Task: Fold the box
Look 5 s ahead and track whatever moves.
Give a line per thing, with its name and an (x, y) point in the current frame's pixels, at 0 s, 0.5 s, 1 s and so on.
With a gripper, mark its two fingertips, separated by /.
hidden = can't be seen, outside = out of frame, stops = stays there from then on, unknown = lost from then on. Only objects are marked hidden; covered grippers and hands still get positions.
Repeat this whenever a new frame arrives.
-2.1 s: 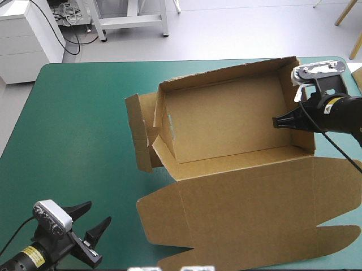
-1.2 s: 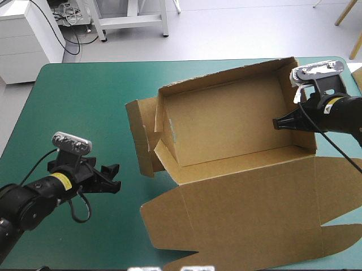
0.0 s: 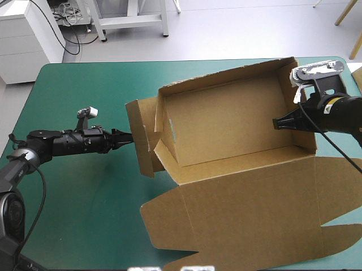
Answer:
brown cardboard box: (243, 168) (239, 168) (236, 168) (234, 168) (234, 167) (221, 171) (206, 176) (191, 181) stops
left gripper: (139, 135)/(139, 138) (152, 135)/(152, 137) (156, 132)/(156, 135) (158, 124)/(158, 127) (156, 129)/(160, 130) (148, 130)/(153, 130) (140, 129)/(144, 130) (131, 129)/(135, 129) (136, 131)/(140, 131) (139, 132)/(143, 132) (133, 126)/(142, 128)
right gripper: (296, 118)/(301, 117) (288, 117)/(293, 115) (282, 114)/(287, 113) (277, 114)/(283, 113) (272, 112)/(278, 111) (259, 115)/(264, 114) (244, 120)/(249, 119) (229, 125)/(233, 125) (228, 127)/(232, 126) (227, 125)/(231, 124) (227, 119)/(235, 117)

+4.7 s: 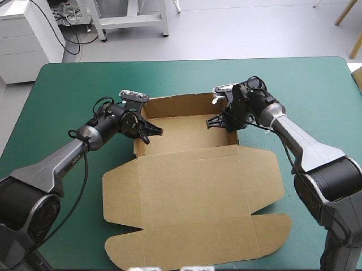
brown cardboard box: (191, 183) (192, 181) (192, 180) (192, 180) (193, 180) (203, 177) (256, 162) (292, 153) (300, 155) (308, 157) (311, 158)
left gripper: (140, 132)/(143, 132) (130, 124)/(141, 126) (116, 119)/(133, 123) (84, 137)/(103, 145) (80, 206)/(88, 210) (79, 217)/(83, 220) stops
right gripper: (227, 124)/(231, 123) (227, 116)/(238, 114) (227, 109)/(244, 107) (227, 108)/(246, 106) (223, 120)/(237, 118) (238, 122)/(242, 121) (301, 119)/(305, 119) (341, 117)/(345, 117) outside outside (361, 89)/(361, 91)

